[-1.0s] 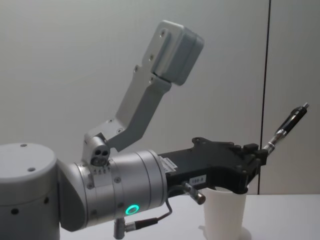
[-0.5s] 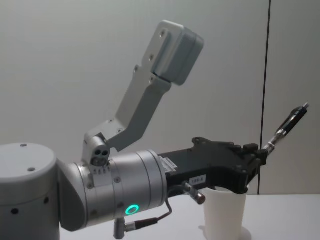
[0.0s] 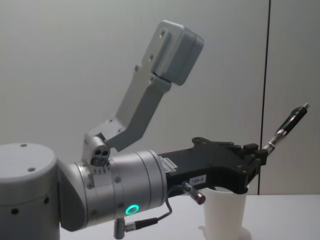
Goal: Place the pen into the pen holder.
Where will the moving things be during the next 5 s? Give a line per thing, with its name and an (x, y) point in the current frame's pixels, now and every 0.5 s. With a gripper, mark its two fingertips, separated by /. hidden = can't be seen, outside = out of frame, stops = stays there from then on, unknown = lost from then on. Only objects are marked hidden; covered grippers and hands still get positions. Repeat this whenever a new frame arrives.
right gripper: outside outside outside outside (310, 112)/(319, 145) (300, 113)/(317, 148) (287, 115)/(314, 151) (282, 111)/(307, 150) (279, 105)/(302, 147) (278, 105)/(299, 143) (283, 107)/(298, 134)

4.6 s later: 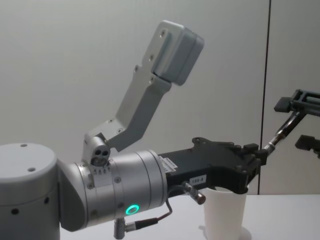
black and silver pen: (275, 142) (275, 141) (275, 139) (277, 133) (283, 123) (286, 115) (278, 106) (261, 114) (247, 124) (238, 140) (233, 149)
left gripper: (256, 150)/(265, 155) (256, 149)/(265, 155) (257, 148)/(265, 154) (251, 145)/(275, 159) (243, 142)/(285, 165) (239, 140)/(288, 167) stops
right gripper: (278, 105)/(298, 143) (285, 108)/(298, 131) (292, 111)/(298, 120) (296, 105)/(302, 111) (300, 94)/(306, 100) (301, 80)/(306, 85) (288, 74)/(293, 77) (268, 84)/(271, 87) (249, 97)/(253, 100) (238, 113)/(242, 115) (229, 129)/(235, 129)

